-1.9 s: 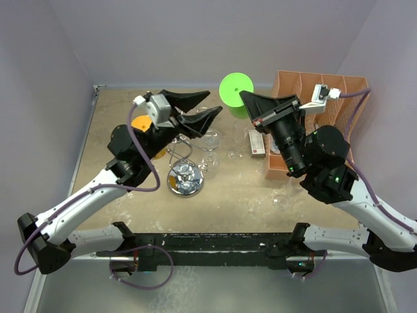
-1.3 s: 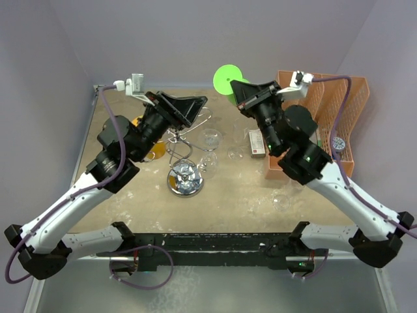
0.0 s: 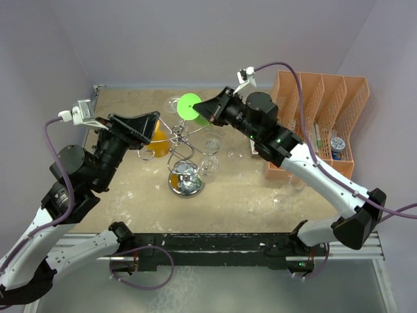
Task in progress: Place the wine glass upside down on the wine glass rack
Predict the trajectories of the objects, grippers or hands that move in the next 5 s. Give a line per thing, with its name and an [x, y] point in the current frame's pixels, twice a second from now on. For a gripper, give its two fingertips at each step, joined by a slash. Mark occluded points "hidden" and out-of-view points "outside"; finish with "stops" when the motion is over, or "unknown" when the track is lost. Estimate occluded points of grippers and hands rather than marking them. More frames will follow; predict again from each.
green plastic wine glass: [194, 110] [197, 115] [200, 121] [204, 123] [209, 120] [214, 119] [211, 115] [210, 122] [207, 129] [204, 131] [208, 129]
robot's left gripper: [147, 114]/[157, 112] [143, 114]/[154, 112] [142, 114]/[153, 112] [142, 114]/[153, 112] [140, 115]/[152, 113] [140, 116]/[151, 114] [138, 117]/[150, 114] [136, 117]/[148, 114] [134, 119]/[146, 116] [117, 131]/[130, 129] [110, 144]/[125, 141]
robot's right gripper: [195, 106]/[195, 106] [195, 110]/[195, 110] [198, 114]/[198, 114] [203, 115]/[203, 115] [207, 113]/[207, 113] [213, 112]/[213, 112] [208, 107]/[208, 108] [204, 106]/[207, 107] [203, 103]/[215, 105] [232, 96]/[246, 100] [238, 110]/[247, 112]

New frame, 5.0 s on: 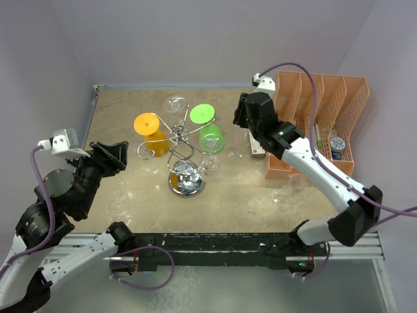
clear champagne flute: [238, 139] [238, 139] [238, 139] [238, 135] [250, 114] [253, 91] [251, 77] [242, 77] [233, 79] [228, 79] [211, 96]
robot's left gripper: [110, 145]/[126, 142] [109, 149]/[123, 146] [113, 148]/[127, 145] [124, 142]/[136, 141] [155, 120]/[165, 120] [203, 86]/[208, 82] [212, 72]/[214, 64] [218, 70]/[219, 63] [223, 68]/[223, 65] [221, 66]/[221, 64] [204, 70]/[205, 69]
robot's right gripper: [237, 111]/[246, 113] [234, 119]/[240, 119] [234, 123]/[235, 123] [238, 120]/[239, 120] [267, 104]/[268, 105] [276, 89]/[277, 89] [279, 78]/[279, 78] [274, 79]/[274, 79] [264, 82]/[264, 82] [264, 85]/[265, 85] [279, 98]/[280, 99]

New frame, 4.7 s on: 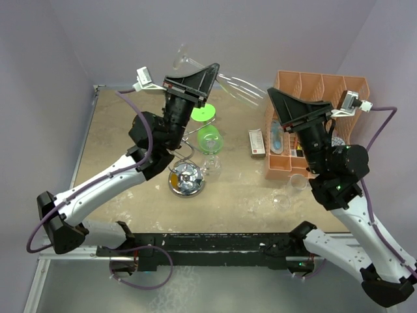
clear champagne flute: [225, 81] [198, 110] [170, 140] [143, 169] [153, 173] [156, 173] [156, 170] [156, 168] [157, 167] [153, 165] [149, 163]
robot's left gripper: [215, 66]/[216, 65] [187, 82]/[188, 81] [155, 132]/[157, 133] [146, 162]/[149, 164] [155, 171]/[157, 174] [160, 170]/[163, 172] [157, 164]/[160, 166] [159, 162]/[162, 164] [159, 161]/[162, 163] [154, 157]/[158, 158] [150, 154]/[154, 155]
robot's right gripper: [271, 88]/[272, 88] [290, 103]/[289, 103] [286, 106]/[287, 108] [282, 109]/[286, 111] [280, 111]/[284, 113] [280, 111]/[285, 114] [281, 112]/[287, 115] [279, 114]/[285, 117] stops

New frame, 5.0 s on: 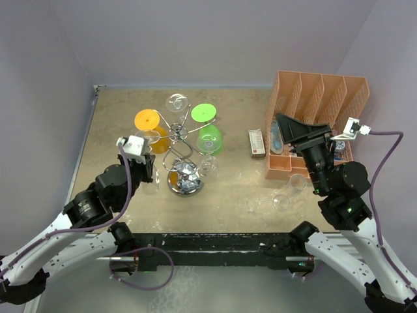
clear champagne flute: [149, 162] [143, 164] [141, 166] [146, 166] [147, 164] [148, 162] stops
robot's left gripper: [150, 154]/[153, 155] [142, 154]/[145, 154] [143, 157]/[147, 158] [149, 159]/[152, 160] [146, 161]/[153, 164] [140, 160]/[153, 166] [117, 159]/[130, 167] [114, 150]/[128, 157] [118, 137]/[131, 144] [121, 134]/[134, 141] [121, 134]/[134, 142]
robot's right gripper: [277, 112]/[283, 116] [277, 112]/[283, 116] [277, 112]/[283, 116] [277, 112]/[283, 116] [277, 112]/[283, 116] [273, 113]/[280, 117] [254, 133]/[266, 137] [272, 151]/[287, 157] [286, 156]/[299, 163] [287, 168]/[297, 173] [287, 171]/[295, 175]

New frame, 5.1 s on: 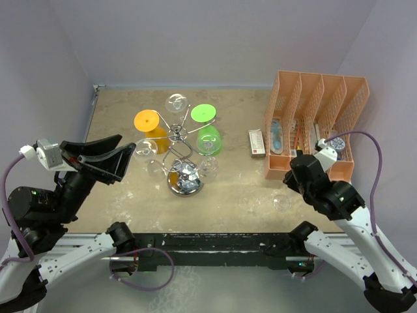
clear champagne flute: [150, 158] [147, 163] [151, 157] [151, 157] [147, 162] [151, 157] [149, 160] [149, 160] [149, 160] [147, 162] [214, 146]
clear champagne flute: [290, 192] [278, 183] [268, 174] [275, 129] [274, 96] [255, 93] [249, 95] [243, 95] [234, 92] [214, 106] [229, 134]
robot's left gripper: [122, 135]/[134, 142] [122, 135]/[134, 142] [125, 131]/[139, 139] [158, 121]/[172, 127] [203, 105]/[209, 105] [224, 93]/[227, 90] [218, 79]/[219, 75] [213, 70]/[213, 69] [206, 67]/[206, 67] [190, 78]/[191, 78] [213, 107]/[214, 107]
robot's right gripper: [287, 173]/[293, 176] [288, 174]/[289, 174] [283, 167]/[283, 167] [293, 135]/[293, 135] [301, 103]/[301, 103] [286, 101]/[286, 101] [281, 104]/[281, 104] [272, 108]/[272, 108] [266, 115]/[265, 117] [270, 135]/[276, 134] [260, 126]/[272, 114]

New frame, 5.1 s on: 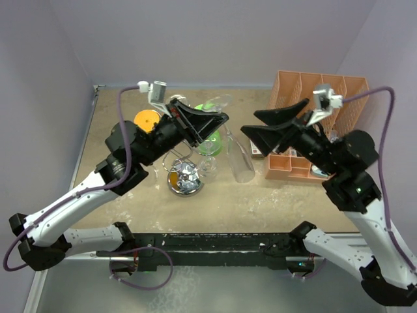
clear champagne flute: [233, 142] [237, 150] [233, 150] [231, 151] [231, 152] [233, 150] [220, 159] [197, 175] [190, 179] [187, 177] [185, 177]
clear champagne flute: [233, 142] [237, 150] [233, 150] [231, 151] [231, 152] [233, 150] [220, 159] [197, 175] [190, 179] [187, 177] [185, 177]
robot's left gripper: [225, 114]/[226, 115] [237, 127]/[237, 127] [234, 127]/[234, 128] [235, 132]/[235, 133] [229, 132]/[233, 138] [205, 125]/[211, 137] [149, 116]/[160, 123] [97, 121]/[109, 121] [96, 127]/[109, 125] stops
robot's right gripper: [243, 125]/[255, 111] [232, 133]/[239, 121] [230, 145]/[233, 136] [224, 147]/[225, 143] [225, 147]/[226, 144] [228, 145]/[229, 142] [213, 157]/[214, 154] [191, 173]/[192, 169] [185, 174]/[187, 172] [181, 172]/[183, 170] [178, 174]/[180, 171]

